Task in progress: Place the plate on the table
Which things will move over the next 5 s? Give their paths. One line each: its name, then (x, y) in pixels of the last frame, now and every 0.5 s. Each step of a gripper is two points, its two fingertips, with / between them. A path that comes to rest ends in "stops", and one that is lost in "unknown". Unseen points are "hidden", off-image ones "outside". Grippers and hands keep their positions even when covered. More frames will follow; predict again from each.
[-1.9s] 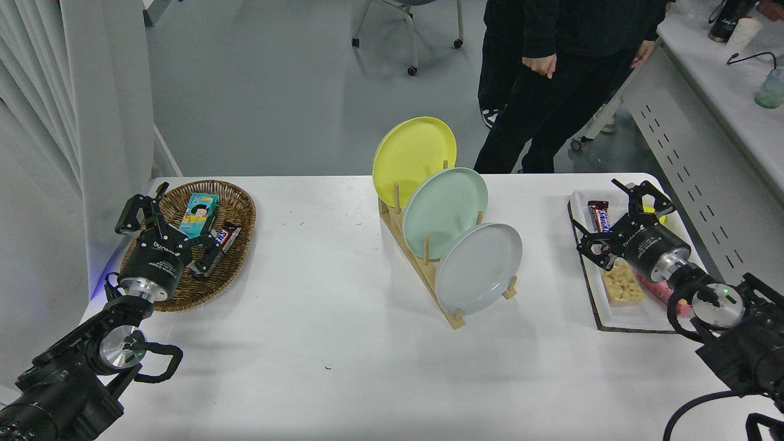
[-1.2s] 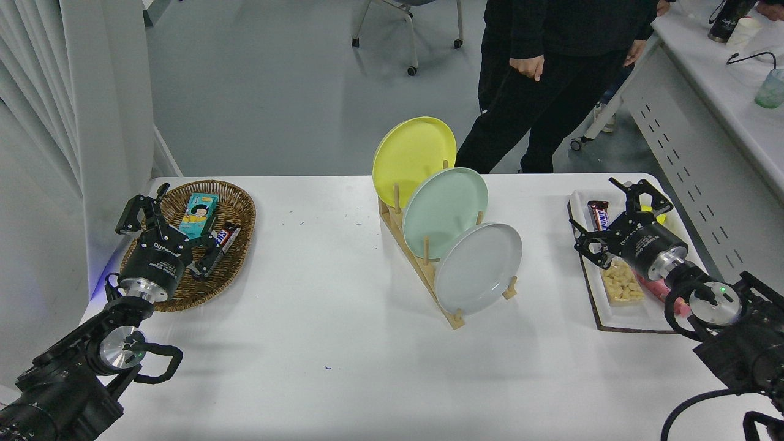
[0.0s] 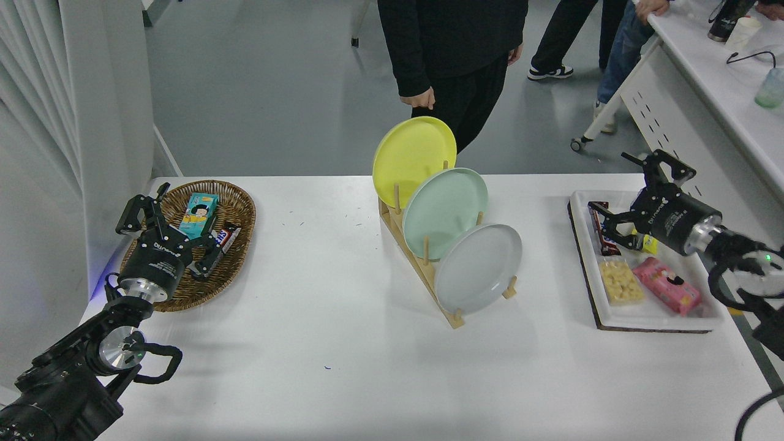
robot's right gripper: (624, 155)/(592, 199) (605, 152)/(581, 200) (565, 166)/(552, 217) (542, 186)/(535, 237) (523, 196)/(518, 246) (507, 199)/(504, 247) (495, 200)/(493, 246) (488, 200)/(487, 241) (482, 203)/(481, 237) (482, 207)/(481, 233) (482, 209)/(482, 227)

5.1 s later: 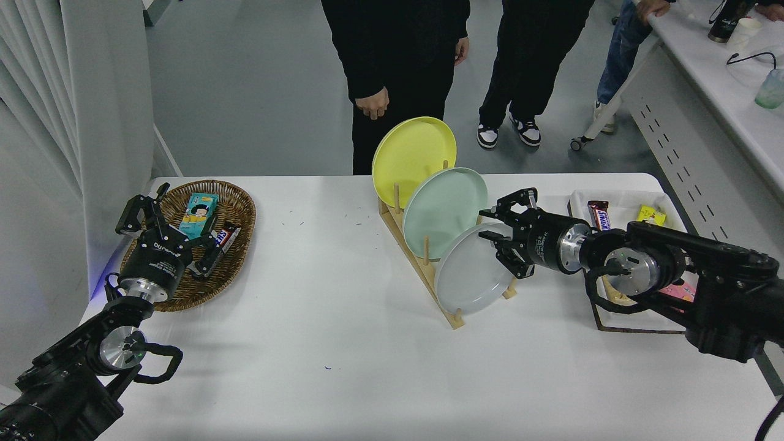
grey plate: (478, 268) (478, 268) (478, 268) (478, 268) (478, 267) (479, 263) (479, 260) (481, 250) (488, 232) (502, 203) (532, 172)
robot's right gripper: (482, 209)/(481, 227) (481, 211)/(480, 226) (480, 213)/(480, 225) (480, 214)/(480, 221) (480, 214)/(480, 220) (484, 212)/(483, 216) (487, 210)/(486, 212) (491, 204)/(491, 204) (499, 186)/(499, 186) (519, 151)/(519, 151) (553, 117)/(553, 117)

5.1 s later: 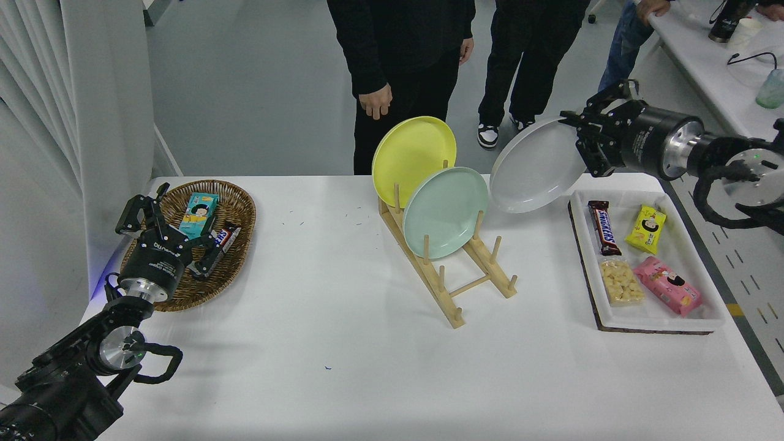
grey plate: (539, 165) (606, 159) (636, 182) (620, 217) (590, 243) (564, 265) (530, 311) (504, 352) (467, 362) (462, 365) (471, 384)
robot's right gripper: (563, 110)/(563, 110) (637, 105)/(637, 105) (684, 137)/(684, 137) (673, 176)/(673, 176) (645, 212)/(645, 212) (619, 236)/(619, 236) (584, 283)/(584, 283) (557, 331)/(557, 331) (514, 342)/(514, 342) (503, 340)/(503, 340) (521, 366)/(521, 366)

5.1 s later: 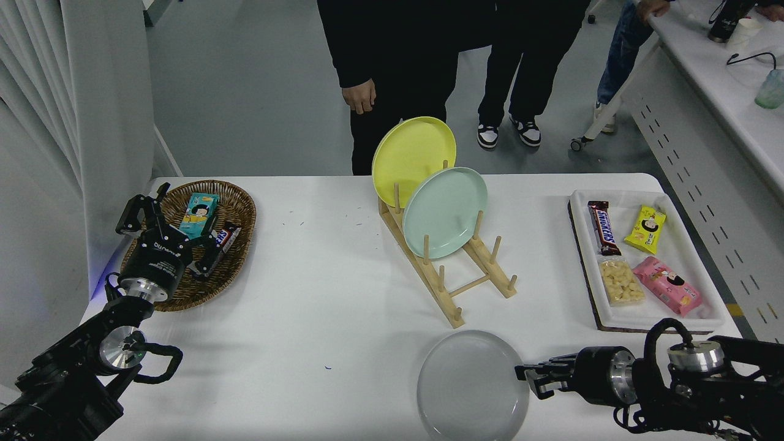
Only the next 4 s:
robot's right gripper: (521, 371)/(521, 371) (524, 378)/(524, 378) (541, 356)/(519, 365) (547, 341)/(511, 356) (561, 287)/(526, 311) (581, 217)/(554, 259) (595, 148)/(578, 201) (607, 108)/(594, 162) (608, 105)/(577, 154)

